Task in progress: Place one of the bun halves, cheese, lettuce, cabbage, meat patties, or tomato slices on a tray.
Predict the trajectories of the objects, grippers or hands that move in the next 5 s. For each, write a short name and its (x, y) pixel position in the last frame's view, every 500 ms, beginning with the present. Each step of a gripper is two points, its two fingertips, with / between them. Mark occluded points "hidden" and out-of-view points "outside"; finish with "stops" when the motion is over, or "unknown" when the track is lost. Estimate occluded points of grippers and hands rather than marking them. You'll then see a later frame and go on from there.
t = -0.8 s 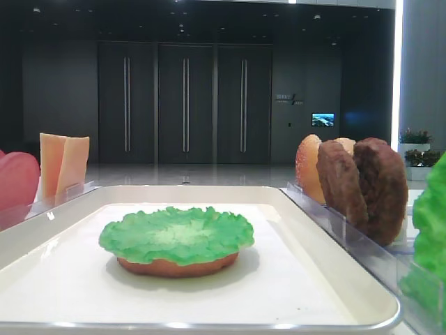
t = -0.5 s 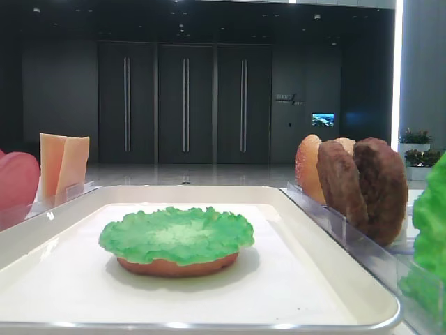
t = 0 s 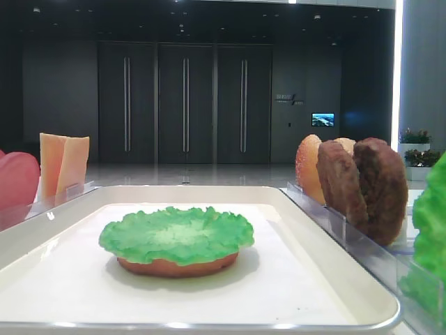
red tomato slice: (14, 190) (14, 190) (14, 190) (14, 190) (14, 190) (15, 190) (16, 190) (37, 184) (136, 153) (211, 131) (196, 147)
robot's left gripper: outside outside outside outside outside (5, 112)/(61, 115) (5, 162)/(61, 167) (24, 173)/(31, 174) (79, 94)/(86, 93) (206, 128)/(212, 124) (183, 131)/(188, 126)

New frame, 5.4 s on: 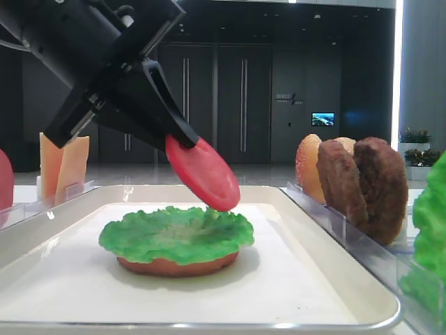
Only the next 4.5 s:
red tomato slice: (203, 172) (197, 195) (180, 211) (174, 224) stops
robot's left gripper: (190, 157)/(195, 152) (184, 180)/(189, 175) (124, 198)/(170, 164) (45, 101)/(89, 97) outside outside stops

